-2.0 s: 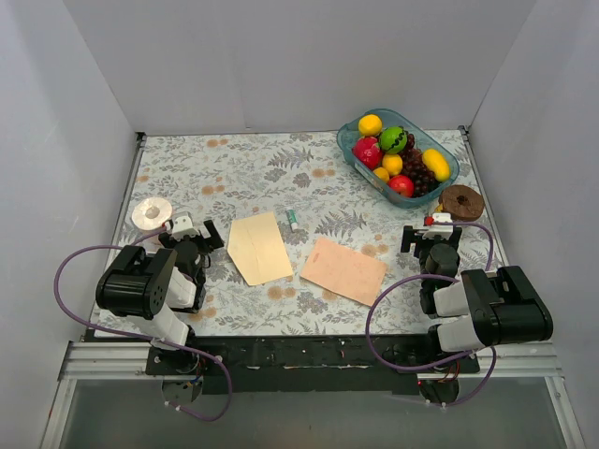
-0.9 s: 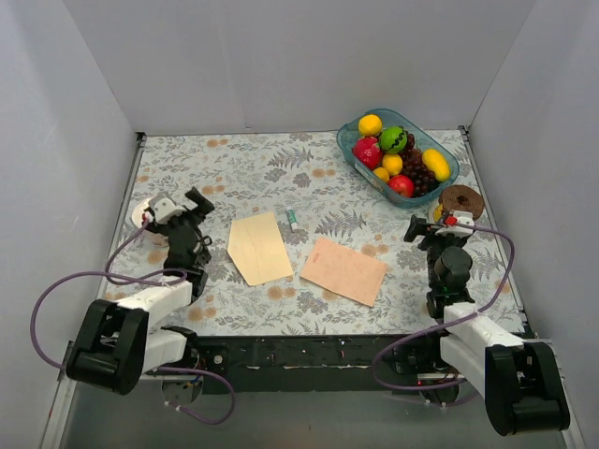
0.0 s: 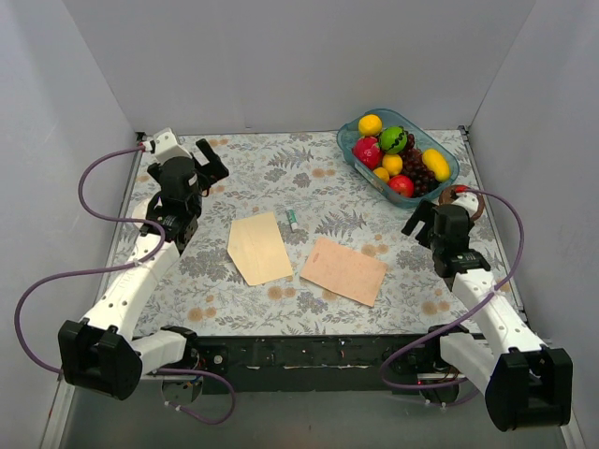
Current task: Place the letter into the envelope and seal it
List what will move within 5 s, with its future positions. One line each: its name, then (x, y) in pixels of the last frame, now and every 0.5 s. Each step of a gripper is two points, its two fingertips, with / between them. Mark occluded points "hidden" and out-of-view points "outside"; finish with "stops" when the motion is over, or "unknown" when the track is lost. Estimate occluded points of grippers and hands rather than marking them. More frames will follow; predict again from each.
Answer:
robot's left gripper: (184, 171)/(216, 155) (207, 185)/(239, 174) (269, 241)/(301, 242) (290, 261)/(318, 268) (298, 259)/(327, 267) (301, 260)/(329, 268) (315, 264)/(341, 274) (325, 257)/(350, 267) (337, 262)/(359, 271) (344, 273)/(364, 279) (341, 282)/(359, 287)
robot's right gripper: (410, 222)/(438, 235) (406, 227)/(434, 238) (389, 250)/(414, 257) (382, 267)/(403, 274) (380, 275)/(390, 278) (378, 276)/(383, 277) (376, 274)/(380, 276) (375, 273)/(378, 275) (374, 273)/(377, 274) (373, 273)/(375, 274) (369, 263)/(385, 271)

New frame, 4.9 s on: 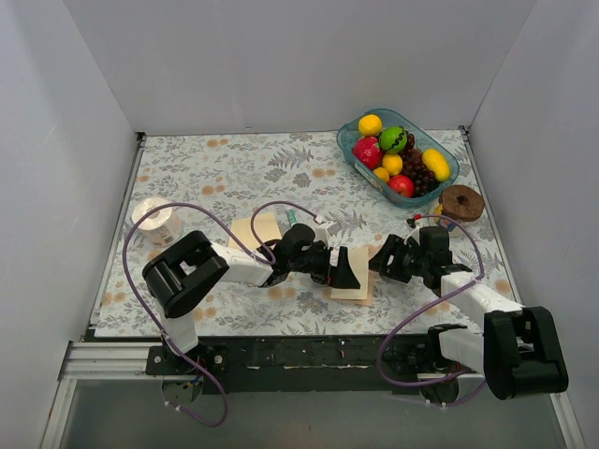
peach and cream letter: (352, 275) (353, 275) (353, 276) (354, 276) (355, 276) (356, 274) (357, 271) (358, 268) (360, 267) (357, 263) (352, 262)
robot's left gripper: (342, 281)/(360, 286) (341, 283)/(359, 288) (341, 283)/(359, 288) (342, 282)/(360, 288) (343, 282)/(361, 287) (343, 282)/(361, 287) (344, 280)/(363, 286) (340, 274)/(360, 280) (324, 256)/(343, 260) (324, 269)/(340, 270) (329, 265)/(342, 265)
robot's right gripper: (366, 265)/(380, 271) (383, 267)/(403, 276) (373, 272)/(385, 276) (370, 267)/(382, 270) (368, 262)/(378, 263) (369, 262)/(375, 263) (371, 262)/(371, 262) (374, 254)/(374, 254) (371, 252)/(371, 252) (366, 250)/(366, 250) (362, 251)/(362, 251)

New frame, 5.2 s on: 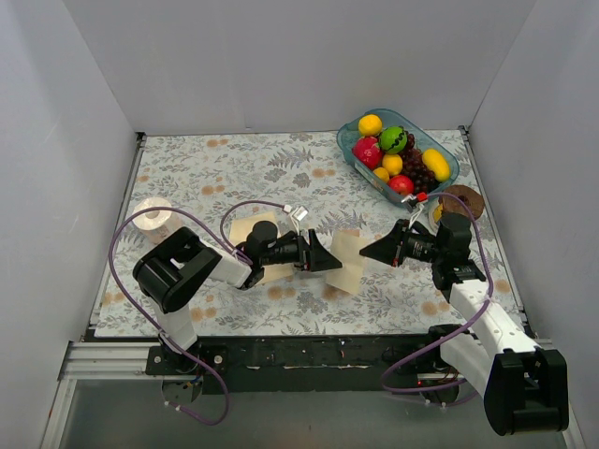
peach and cream letter: (348, 262) (345, 263) (343, 267) (344, 270) (345, 270) (335, 268) (327, 268) (326, 269) (329, 272) stops
robot's left gripper: (330, 263)/(342, 264) (337, 268)/(343, 269) (338, 271)/(342, 271) (339, 272)/(340, 273) (339, 274)/(339, 274) (331, 262)/(332, 263) (317, 269)/(318, 270) (316, 271)/(317, 272) (320, 274)/(320, 275) (323, 276)/(324, 277) (325, 272)/(325, 274)
robot's right gripper: (360, 250)/(360, 250) (359, 249)/(359, 249) (360, 253)/(360, 253) (362, 256)/(362, 256) (361, 249)/(371, 245) (362, 242)/(373, 233) (362, 226)/(380, 214) (357, 225)/(375, 215) (338, 246)/(350, 224) (332, 260)/(337, 239) (333, 256)/(333, 256)

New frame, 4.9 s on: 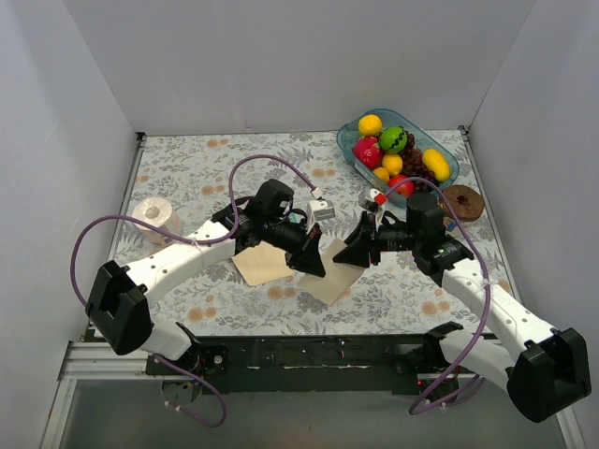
peach and cream letter: (332, 271) (334, 271) (339, 247) (336, 238) (340, 234) (338, 238) (336, 241) (320, 214) (312, 199) (316, 203) (320, 207)
robot's left gripper: (325, 274)/(326, 275) (316, 253)/(328, 273) (313, 237)/(329, 258) (322, 233)/(332, 250) (330, 244)/(330, 246) (329, 244)/(330, 245) (322, 248)/(323, 249) (306, 223)/(308, 224) (297, 215)/(299, 216) (302, 214)/(304, 215) (311, 219)/(312, 220)
robot's right gripper: (333, 257)/(334, 251) (335, 257)/(335, 257) (343, 234)/(343, 234) (349, 227)/(349, 227) (354, 221)/(354, 221) (356, 218)/(364, 208) (351, 214)/(358, 201) (349, 195)/(355, 194) (334, 190)/(342, 200) (329, 194)/(339, 206) (328, 200)/(334, 207)

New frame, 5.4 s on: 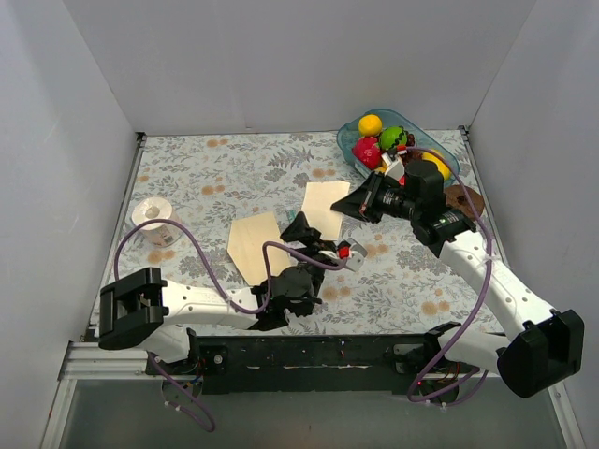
peach and cream letter: (324, 210) (337, 212) (346, 216) (351, 219) (354, 223) (355, 225) stops
pale yellow envelope: (260, 248) (260, 248) (260, 248) (260, 248) (260, 248) (260, 248) (261, 248) (261, 248) (261, 248) (262, 247) (273, 237)
robot's left gripper: (302, 211)/(326, 229) (236, 190)/(280, 196) (224, 230)/(258, 217) (211, 264)/(238, 242) (221, 268)/(243, 247) (225, 267)/(241, 250) (231, 256)/(236, 250) (233, 237)/(234, 236) (225, 249)/(243, 235) (235, 256)/(242, 250) (237, 240)/(238, 239)
robot's right gripper: (333, 205)/(333, 205) (361, 195)/(361, 195) (357, 210)/(357, 210) (360, 220)/(360, 220) (361, 223)/(361, 223) stops

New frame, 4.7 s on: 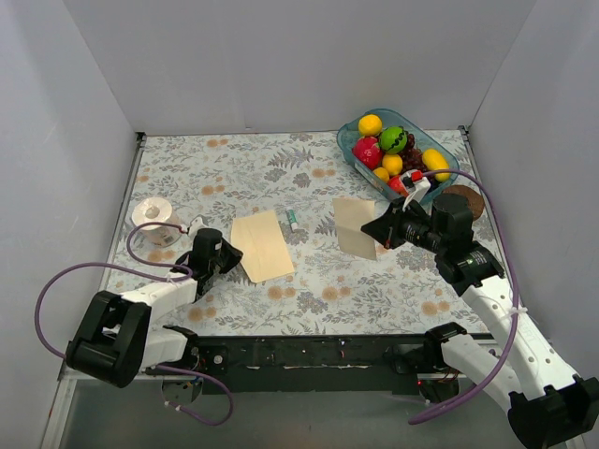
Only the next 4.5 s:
peach and cream letter: (356, 228) (359, 228) (363, 228) (376, 220) (386, 214) (380, 219) (372, 228) (375, 225) (381, 222) (386, 221)
pale yellow envelope: (262, 246) (282, 229) (301, 213) (299, 256) (297, 288) stops
robot's left gripper: (239, 252)/(240, 251) (236, 208)/(237, 208) (278, 202)/(279, 203) (281, 245)/(282, 246) (291, 265)/(292, 267) (285, 217)/(303, 247) (274, 271)/(301, 265) (277, 307)/(309, 299) (280, 293)/(313, 285) (280, 293)/(314, 294)
robot's right gripper: (362, 226)/(362, 226) (365, 227)/(365, 227) (370, 228)/(370, 228) (382, 219)/(382, 219) (392, 215)/(392, 215) (385, 218)/(385, 218) (376, 223)/(376, 223) (380, 222)/(380, 222) (385, 220)/(385, 220) (390, 220)/(390, 220)

